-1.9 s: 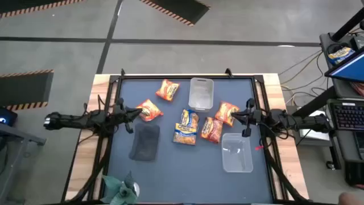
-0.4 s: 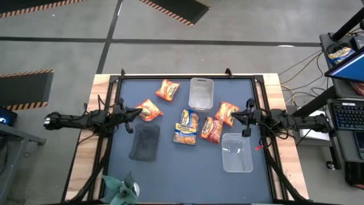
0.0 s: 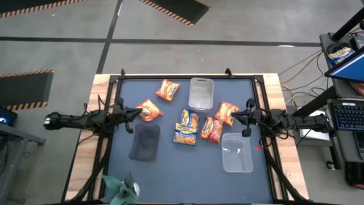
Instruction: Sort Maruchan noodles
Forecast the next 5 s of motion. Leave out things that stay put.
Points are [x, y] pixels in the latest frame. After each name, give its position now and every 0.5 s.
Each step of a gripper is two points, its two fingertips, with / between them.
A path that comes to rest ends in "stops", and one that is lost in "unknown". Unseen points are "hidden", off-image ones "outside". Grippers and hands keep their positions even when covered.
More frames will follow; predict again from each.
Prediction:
robot's left gripper: [142, 109]/[142, 109] [142, 109]/[142, 109] [142, 109]/[142, 109] [142, 109]/[142, 109] [142, 109]/[142, 109] [141, 107]/[141, 107] [134, 100]/[134, 100] [145, 94]/[145, 94] [150, 97]/[150, 97] [149, 100]/[151, 103] [157, 86]/[163, 92]
robot's right gripper: [230, 116]/[230, 116] [230, 116]/[230, 116] [230, 116]/[230, 116] [230, 116]/[230, 116] [230, 116]/[230, 116] [231, 109]/[231, 109] [237, 99]/[237, 99] [242, 92]/[242, 92] [245, 88]/[245, 88] [234, 85]/[235, 85] [226, 87]/[226, 87]

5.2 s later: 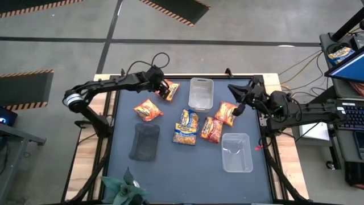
orange noodle packet: [167, 90] [167, 90] [167, 90] [167, 90] [167, 88] [166, 91] [152, 124] [143, 136] stops
robot's left gripper: [160, 84]/[166, 89] [161, 81]/[168, 86] [161, 84]/[168, 89] [162, 87]/[168, 90] [165, 88]/[166, 88] [167, 82]/[167, 82] [148, 126]/[148, 126] [144, 130]/[144, 130] [145, 128]/[144, 132] [174, 127]/[174, 129] [177, 134]/[177, 134]
robot's right gripper: [227, 86]/[227, 86] [226, 87]/[226, 87] [226, 88]/[226, 88] [226, 88]/[226, 88] [226, 88]/[226, 88] [226, 88]/[226, 88] [226, 88]/[226, 87] [227, 87]/[227, 87] [227, 87]/[227, 87] [222, 91]/[223, 91] [202, 118]/[202, 118]

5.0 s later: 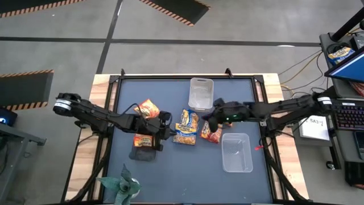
blue and yellow noodle packet: [185, 134] [185, 134] [184, 135] [183, 135] [183, 135] [201, 138] [224, 142] [237, 146] [236, 150] stops
robot's left gripper: [177, 134]/[177, 134] [179, 138]/[179, 138] [178, 141]/[178, 141] [177, 141]/[177, 141] [178, 141]/[178, 141] [175, 135]/[175, 135] [177, 126]/[177, 126] [181, 126]/[181, 126] stops
robot's right gripper: [202, 118]/[202, 118] [199, 129]/[199, 129] [197, 135]/[201, 130] [184, 136]/[190, 128] [183, 136]/[186, 132] [184, 134]/[184, 134] [208, 134]/[208, 134] [241, 143]/[241, 143] [233, 147]/[234, 146] [230, 146]/[233, 141] [207, 130]/[209, 127]

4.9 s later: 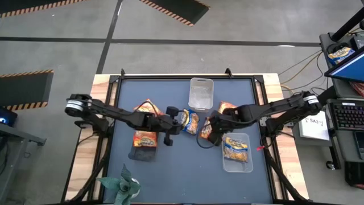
blue and yellow noodle packet: [189, 121] [189, 121] [190, 121] [190, 121] [189, 121] [188, 121] [206, 132] [233, 150] [236, 151] [236, 157] [236, 160]
robot's left gripper: [184, 127]/[184, 127] [183, 127]/[183, 127] [182, 126]/[182, 126] [181, 127]/[181, 127] [181, 127]/[181, 127] [181, 128]/[181, 128] [181, 122]/[181, 122] [182, 120]/[182, 120] [182, 120]/[182, 120] [189, 124]/[189, 124] [185, 116]/[185, 116]
robot's right gripper: [211, 131]/[213, 128] [202, 122]/[206, 119] [197, 122]/[203, 117] [191, 123]/[198, 118] [188, 123]/[193, 120] [189, 122]/[191, 120] [202, 131]/[203, 129] [239, 148]/[240, 146] [240, 147]/[243, 144] [218, 128]/[220, 126] [205, 132]/[205, 132]

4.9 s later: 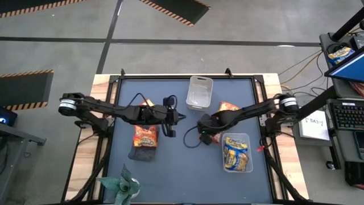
dark red noodle packet: [212, 130] [211, 130] [200, 137] [199, 137] [198, 138] [198, 138] [197, 138] [196, 139] [195, 139] [195, 121] [196, 94]
robot's left gripper: [186, 117]/[186, 117] [182, 120]/[182, 120] [182, 121]/[182, 121] [185, 136]/[185, 136] [188, 140]/[188, 140] [189, 139]/[189, 139] [187, 140]/[187, 140] [186, 139]/[186, 139] [185, 136]/[185, 136] [182, 120]/[182, 120] [180, 112]/[180, 112]
robot's right gripper: [209, 130]/[210, 130] [211, 123]/[211, 123] [200, 130]/[200, 130] [206, 132]/[206, 132] [204, 133]/[208, 129] [200, 134]/[206, 127] [193, 140]/[198, 133] [192, 140]/[195, 136] [193, 138]/[194, 135] [194, 120]/[195, 117] [198, 89]/[201, 86]

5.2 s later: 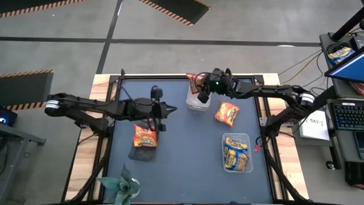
orange noodle packet: [227, 113] [227, 113] [227, 113] [227, 113] [227, 113] [226, 113] [222, 112] [208, 113] [177, 120] [159, 123] [154, 126]
robot's left gripper: [177, 108]/[177, 108] [173, 105]/[173, 105] [173, 106]/[173, 106] [175, 108]/[175, 108] [176, 108]/[176, 108] [176, 107]/[176, 107] [168, 107]/[168, 107] [152, 109]/[152, 109] [145, 105]/[145, 105] [141, 103]/[141, 103] [141, 105]/[141, 105]
robot's right gripper: [198, 84]/[200, 81] [200, 83]/[203, 79] [208, 83]/[213, 78] [218, 118]/[222, 113] [221, 121]/[225, 116] [223, 118]/[223, 118] [224, 113]/[224, 113] [211, 111]/[211, 111] [179, 119]/[179, 119] [158, 121]/[158, 121] [154, 125]/[154, 125]

